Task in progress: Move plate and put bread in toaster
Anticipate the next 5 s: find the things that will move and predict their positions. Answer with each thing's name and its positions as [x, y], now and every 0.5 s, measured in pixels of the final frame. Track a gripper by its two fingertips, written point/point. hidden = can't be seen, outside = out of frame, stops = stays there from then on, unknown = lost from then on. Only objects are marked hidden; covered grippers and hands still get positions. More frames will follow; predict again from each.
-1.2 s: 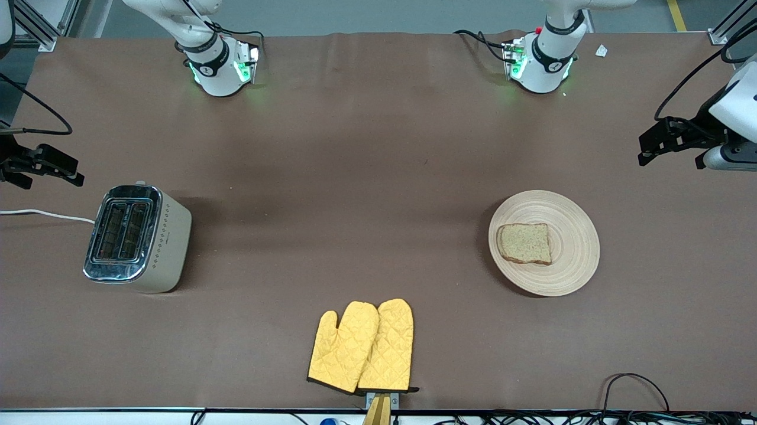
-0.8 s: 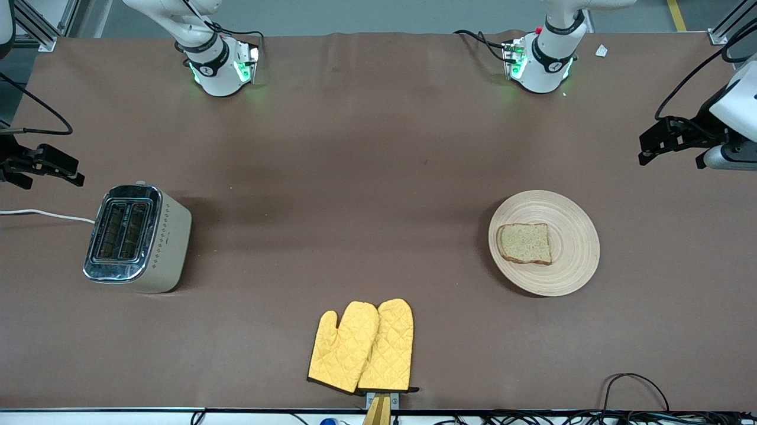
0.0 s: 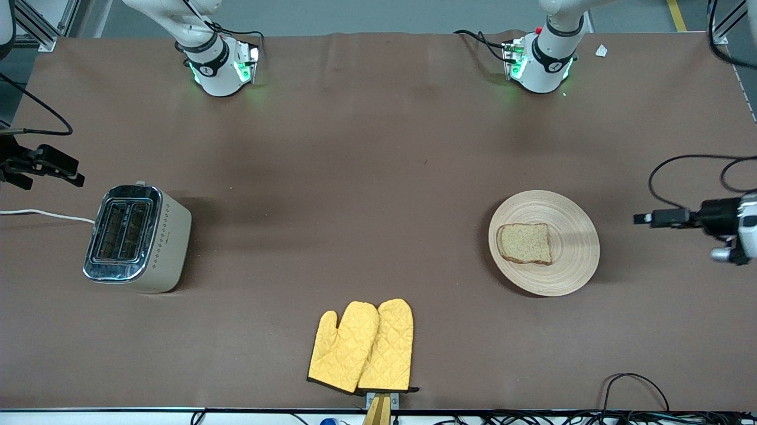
round wooden plate: [544, 243] [544, 243] [542, 243] [535, 243] [498, 249] [384, 259] [313, 231] [305, 230] [308, 232] stops
slice of bread: [525, 243] [525, 243] [523, 243] [516, 243] [478, 247] [365, 261] [296, 234] [289, 232] [294, 233] stops
robot's left gripper: [634, 221]/[648, 225] [589, 241]/[598, 247] [583, 243]/[588, 248] [582, 247]/[583, 248] [548, 260]/[549, 261] [416, 268]/[418, 269] [343, 229]/[345, 229] [342, 230]/[348, 231] [361, 246]/[380, 249] [428, 249]/[447, 256] [496, 242]/[523, 253]
robot's right gripper: [33, 185]/[81, 183] [30, 185]/[78, 183] [30, 185]/[78, 183] [31, 186]/[79, 183] [71, 189]/[115, 187] [156, 212]/[192, 215] [201, 250]/[233, 253] [246, 233]/[276, 238] [252, 222]/[280, 226] [259, 223]/[276, 226] [261, 220]/[280, 223]

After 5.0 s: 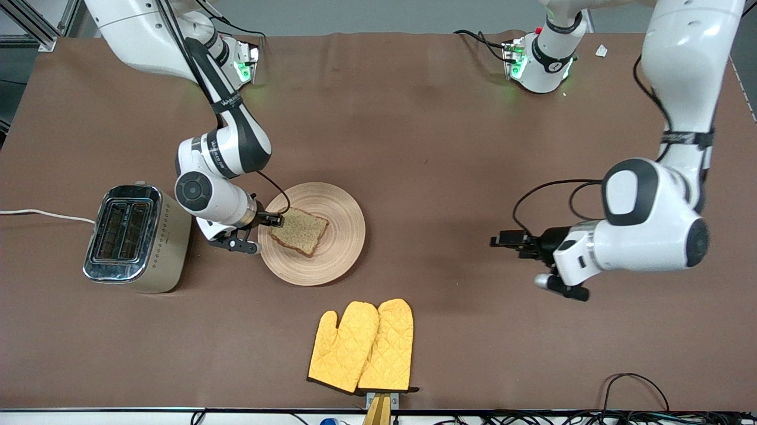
slice of bread: [299, 231] [299, 231] [301, 232] [276, 235] [211, 240] [170, 233] [137, 223] [106, 214] [116, 217] hidden [131, 234]
robot's left gripper: [494, 242]/[520, 253] [555, 219]/[592, 231] [594, 182]/[641, 191] [627, 161]/[679, 166] [625, 146]/[677, 147] [622, 151]/[674, 152] [624, 154]/[676, 155] stops
robot's right gripper: [261, 220]/[279, 223] [268, 221]/[286, 225] [277, 223]/[283, 224] [276, 223]/[278, 223] [197, 225]/[201, 225] [106, 216]/[111, 217] [75, 216]/[80, 217] [90, 213]/[95, 213] [111, 230]/[136, 230] [91, 212]/[141, 221] [31, 150]/[81, 164]

